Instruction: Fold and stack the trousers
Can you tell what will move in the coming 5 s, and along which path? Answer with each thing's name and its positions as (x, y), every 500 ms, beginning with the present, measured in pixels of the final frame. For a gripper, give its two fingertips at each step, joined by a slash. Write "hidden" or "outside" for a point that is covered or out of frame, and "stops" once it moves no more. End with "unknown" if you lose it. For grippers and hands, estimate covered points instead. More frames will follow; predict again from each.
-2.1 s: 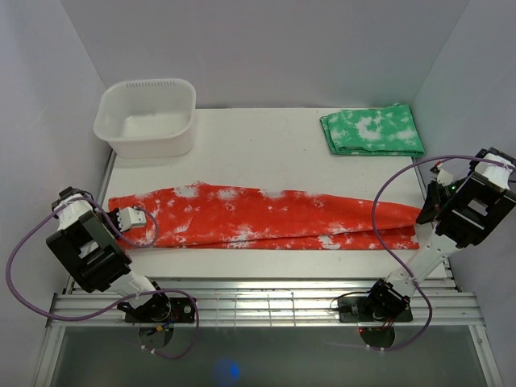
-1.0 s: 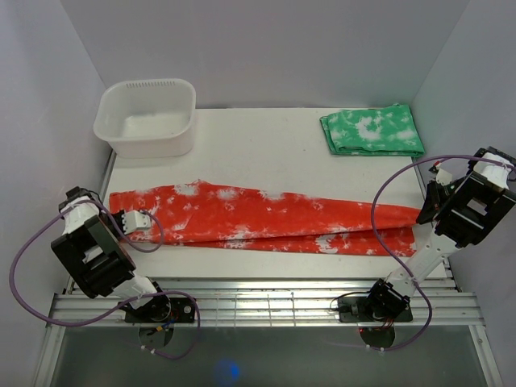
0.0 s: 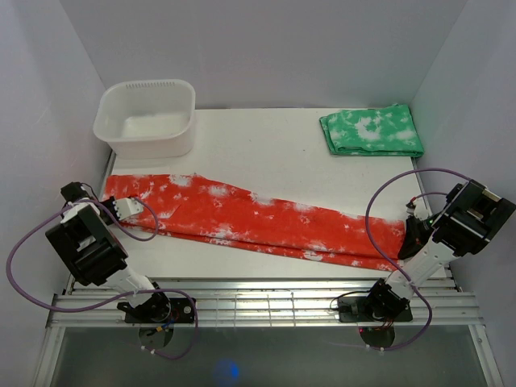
robot's left gripper: (106, 219)/(106, 219) (109, 221)/(109, 221) (112, 228)/(112, 228) (114, 230)/(114, 230) (112, 230)/(112, 230) (111, 206)/(125, 222) (161, 222)/(165, 240) (166, 225)/(167, 230) (164, 216)/(164, 216) (163, 230)/(163, 230) (159, 213)/(164, 230)
robot's right gripper: (401, 258)/(401, 258) (408, 247)/(409, 247) (406, 261)/(406, 261) (414, 243)/(415, 243) (408, 269)/(409, 269) (410, 253)/(411, 253) (409, 244)/(410, 244) (410, 239)/(412, 239) (414, 231)/(414, 232) (412, 244)/(415, 245) (417, 218)/(429, 221)

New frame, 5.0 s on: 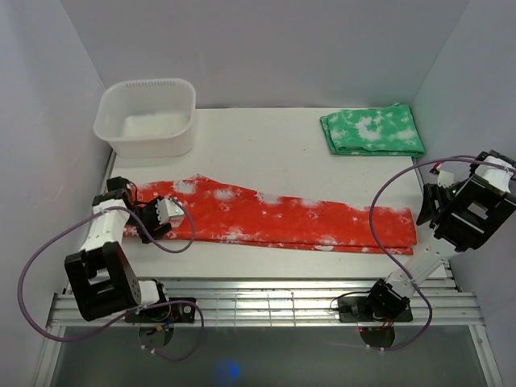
robot's left gripper: (160, 221)/(163, 237) (164, 199)/(176, 214) (162, 221)/(173, 228) (162, 220)/(174, 227) (162, 220)/(172, 225) (162, 219)/(173, 224) (162, 219)/(171, 223) (157, 186)/(173, 196) (177, 177)/(190, 184) (187, 176)/(196, 179) (211, 182)/(215, 184)
robot's right gripper: (417, 224)/(429, 227) (400, 202)/(410, 202) (415, 212)/(415, 212) (399, 212)/(405, 213) (404, 209)/(417, 214) (399, 243)/(408, 248) (415, 240)/(416, 241) (396, 218)/(407, 218) (366, 240)/(370, 239) (382, 220)/(385, 219) (335, 219)/(337, 216)

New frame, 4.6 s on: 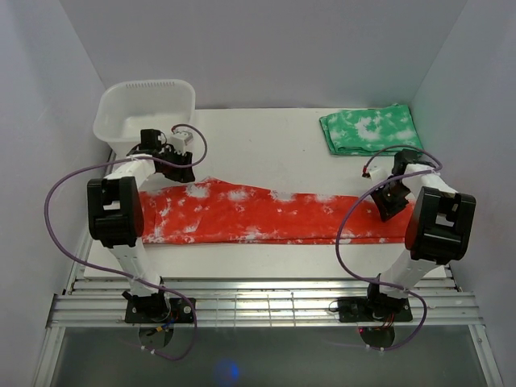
red tie-dye trousers: (262, 216) (262, 216) (262, 216) (262, 216) (262, 215) (260, 210) stops
robot's left gripper: (187, 176)/(196, 179) (211, 182)/(215, 184) (209, 190)/(213, 192) (205, 189)/(213, 193) (201, 185)/(210, 189) (195, 170)/(202, 175) (187, 156)/(199, 165) (187, 180)/(202, 188) (168, 217)/(182, 218) stops
robot's right gripper: (382, 220)/(385, 219) (335, 219)/(337, 216) (307, 234)/(309, 231) (307, 234)/(307, 234) (307, 234)/(307, 234) (305, 228)/(305, 228) (302, 224)/(302, 223) (298, 223)/(306, 207) (385, 221)/(395, 220) (410, 234)/(425, 240) (405, 225)/(417, 234)

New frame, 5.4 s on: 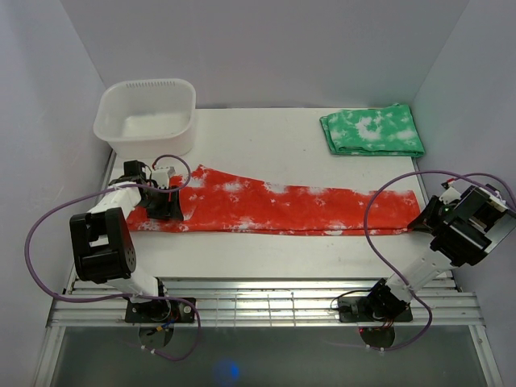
red tie-dye trousers: (258, 208) (257, 207) (240, 205) (231, 204) (226, 205) stops
robot's left gripper: (169, 218)/(183, 218) (167, 211)/(185, 212) (156, 208)/(177, 207) (150, 214)/(169, 208) (153, 220)/(172, 214) (154, 223)/(173, 216) (158, 219)/(175, 213) (209, 181)/(220, 186) (238, 189)/(250, 189) (246, 199)/(257, 199) (251, 201)/(251, 201)
robot's right gripper: (410, 227)/(410, 227) (414, 197)/(415, 197) (334, 186)/(334, 186) (287, 200)/(287, 200) (265, 216)/(265, 216) (256, 211)/(257, 211) (243, 213)/(251, 207) (302, 191)/(306, 189) (306, 212)/(309, 212) (306, 213)/(310, 213) (308, 210)/(314, 209)

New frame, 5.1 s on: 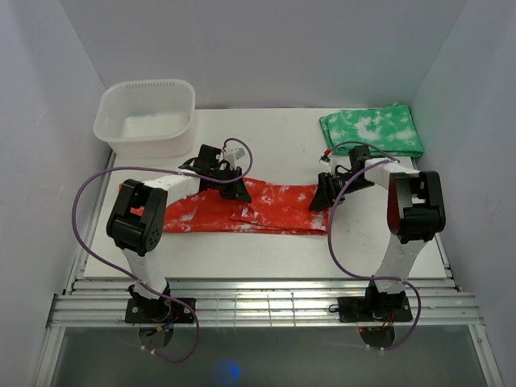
robot's left gripper: (251, 200)/(251, 200) (243, 200)/(243, 200) (234, 203)/(245, 203) (243, 182)/(251, 186) (249, 204)/(257, 203) (225, 194)/(240, 193) (230, 205)/(241, 203) (239, 205)/(245, 203) (246, 201)/(246, 201) (239, 192)/(239, 192) (231, 204)/(231, 204)
robot's right gripper: (308, 209)/(314, 209) (308, 210)/(314, 210) (306, 210)/(314, 211) (306, 220)/(310, 220) (301, 229)/(306, 230) (308, 223)/(314, 220) (315, 218)/(323, 216) (315, 219)/(323, 217) (315, 219)/(323, 217) (314, 211)/(323, 210) (311, 206)/(318, 205)

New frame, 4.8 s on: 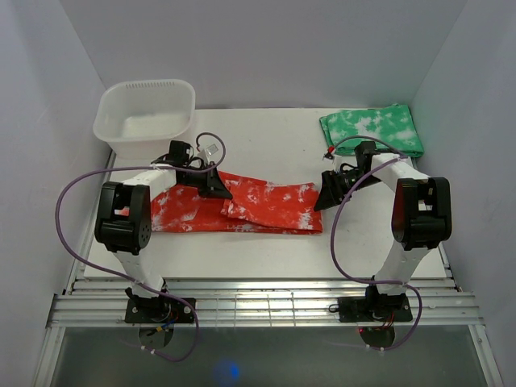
red tie-dye trousers: (219, 204) (219, 205) (218, 205) (218, 205) (218, 205) (218, 205) (218, 205) (215, 205) (212, 204) (241, 202) (270, 198)
robot's left gripper: (233, 197)/(233, 197) (230, 206)/(230, 206) (228, 202)/(228, 202) (226, 204)/(228, 203) (221, 203)/(228, 202) (214, 194)/(229, 194) (164, 162)/(183, 162) (117, 202)/(130, 193) (118, 208)/(131, 200) (125, 216)/(137, 209) (167, 214)/(176, 210)
robot's right gripper: (314, 209)/(322, 208) (306, 206)/(312, 206) (303, 211)/(307, 212) (307, 217)/(311, 216) (305, 235)/(308, 236) (299, 188)/(302, 189) (308, 182)/(316, 183) (319, 219)/(329, 221) (302, 213)/(308, 216) (337, 205)/(337, 205) (368, 184)/(368, 184)

